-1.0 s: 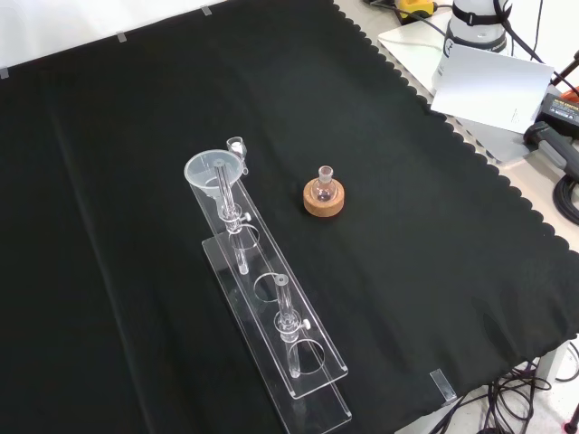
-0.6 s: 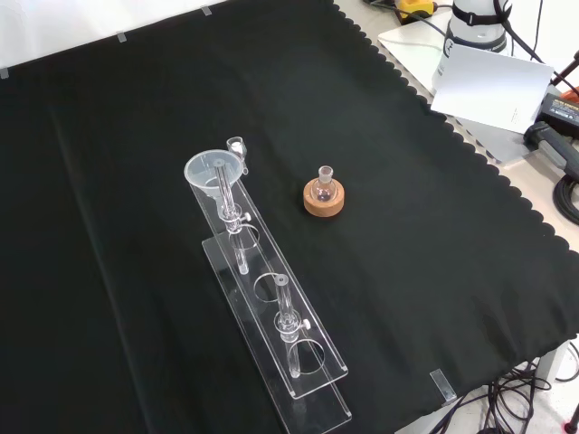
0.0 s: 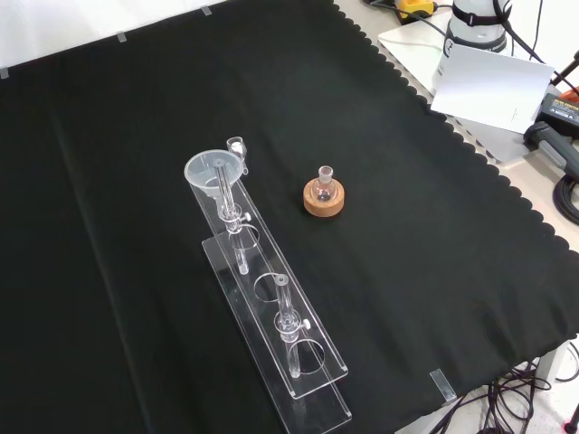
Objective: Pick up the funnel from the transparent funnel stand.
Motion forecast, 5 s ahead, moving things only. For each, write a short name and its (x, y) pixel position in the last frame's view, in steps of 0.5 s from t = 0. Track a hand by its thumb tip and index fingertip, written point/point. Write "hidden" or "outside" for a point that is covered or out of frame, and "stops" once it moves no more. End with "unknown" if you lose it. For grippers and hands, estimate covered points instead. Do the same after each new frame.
white five-fingered robot hand: outside outside outside outside outside (295, 40)/(187, 32) (291, 74)/(183, 77) (285, 105)/(178, 115) (274, 137)/(171, 155) (271, 153)/(170, 176) (266, 163)/(168, 187)

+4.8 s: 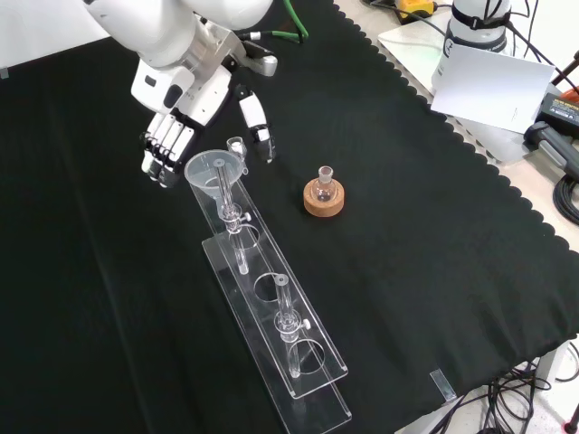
translucent plastic funnel: (214, 176) (214, 176) (214, 176) (214, 176) (214, 176) (214, 176) (215, 176) (219, 169) (218, 157) (214, 142) (210, 123)
white five-fingered robot hand: (268, 161)/(169, 184) (264, 165)/(166, 190) (264, 171)/(170, 196) (263, 173)/(175, 198) (256, 173)/(177, 195) (251, 172)/(176, 192) (251, 172)/(177, 192) (257, 169)/(182, 185) (259, 160)/(181, 172) (256, 143)/(176, 152) (252, 127)/(173, 132)

